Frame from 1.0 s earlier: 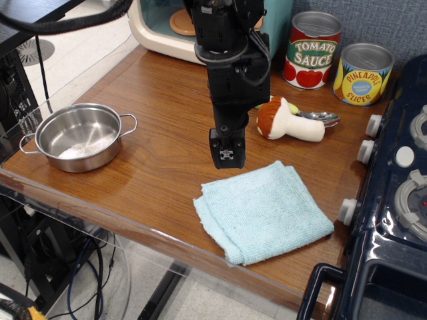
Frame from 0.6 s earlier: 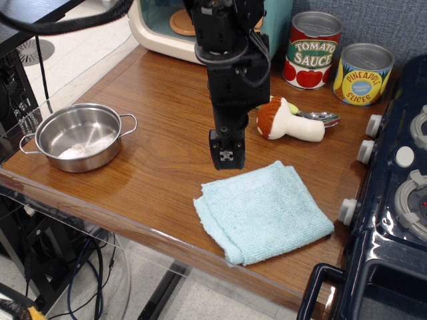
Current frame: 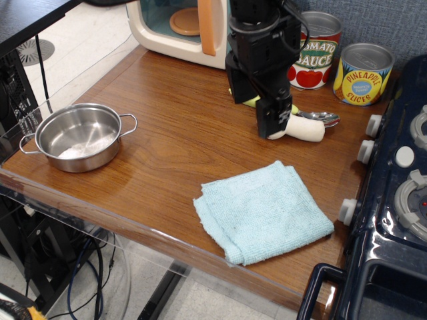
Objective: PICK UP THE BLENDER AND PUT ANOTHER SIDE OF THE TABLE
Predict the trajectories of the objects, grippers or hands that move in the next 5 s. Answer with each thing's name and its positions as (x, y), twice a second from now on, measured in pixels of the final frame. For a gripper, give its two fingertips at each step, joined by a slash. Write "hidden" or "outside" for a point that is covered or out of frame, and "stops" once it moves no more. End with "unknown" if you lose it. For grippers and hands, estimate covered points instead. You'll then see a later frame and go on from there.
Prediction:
plush mushroom with brown cap: (288, 123) (288, 123) (289, 122) (289, 121) (291, 117) (289, 99) (242, 64) (165, 45) (135, 56) (131, 64) (126, 71)
black robot gripper: (268, 137)/(239, 102) (273, 127)/(241, 99) (271, 129)/(247, 110) (269, 132)/(253, 122) (265, 125)/(256, 120) (258, 106)/(250, 101) (209, 70)/(201, 65) (136, 49)/(128, 44) (110, 57)/(102, 53) (106, 70)/(96, 64) (102, 82)/(89, 75)

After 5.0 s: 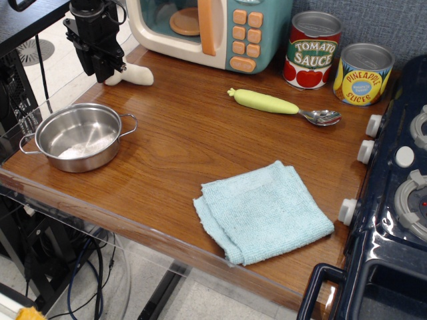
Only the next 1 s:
black robot gripper: (102, 82)/(89, 75) (103, 63)/(81, 51) (103, 43)/(72, 27)

